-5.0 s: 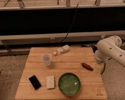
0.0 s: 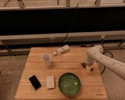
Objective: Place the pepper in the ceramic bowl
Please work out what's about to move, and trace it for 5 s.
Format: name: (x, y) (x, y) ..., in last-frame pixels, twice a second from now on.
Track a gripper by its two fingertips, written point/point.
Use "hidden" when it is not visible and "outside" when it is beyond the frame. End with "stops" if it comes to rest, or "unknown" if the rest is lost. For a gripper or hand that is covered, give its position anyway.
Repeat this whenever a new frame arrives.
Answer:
dark red pepper: (87, 67) (87, 67) (87, 67) (87, 67) (87, 67) (87, 67) (87, 67) (87, 67) (87, 67) (86, 67) (85, 68)
robot's right gripper: (87, 72)/(84, 61) (87, 72)/(84, 61) (87, 73)/(84, 62) (87, 73)/(83, 62) (87, 73)/(83, 62) (87, 73)/(83, 62) (87, 73)/(83, 62) (87, 73)/(83, 62) (88, 72)/(86, 63) (88, 69)/(87, 68) (86, 68)/(86, 67)

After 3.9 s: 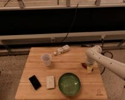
dark red pepper: (87, 67) (87, 67) (85, 67) (84, 67) (81, 68) (78, 69) (76, 71) (74, 74) (72, 75) (71, 76) (71, 77)
robot's right gripper: (88, 72)/(85, 63) (88, 70)/(87, 67) (86, 68)/(86, 67) (85, 68)/(84, 67) (83, 69)/(82, 68) (80, 70)/(79, 70) (77, 73)/(76, 72) (75, 74)/(75, 73) (74, 76)/(73, 75) (72, 77)/(72, 76) (72, 77)/(71, 75)

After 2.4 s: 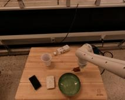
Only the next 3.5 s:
dark red pepper: (79, 69) (76, 71) (74, 73) (72, 75) (71, 76) (71, 76) (70, 77) (70, 77)
robot's right gripper: (80, 70)/(80, 69) (77, 72)/(77, 71) (76, 74)/(75, 73) (74, 76)/(73, 75) (73, 77)/(72, 76) (72, 77)/(71, 75) (73, 80)/(70, 74) (74, 82)/(69, 72)

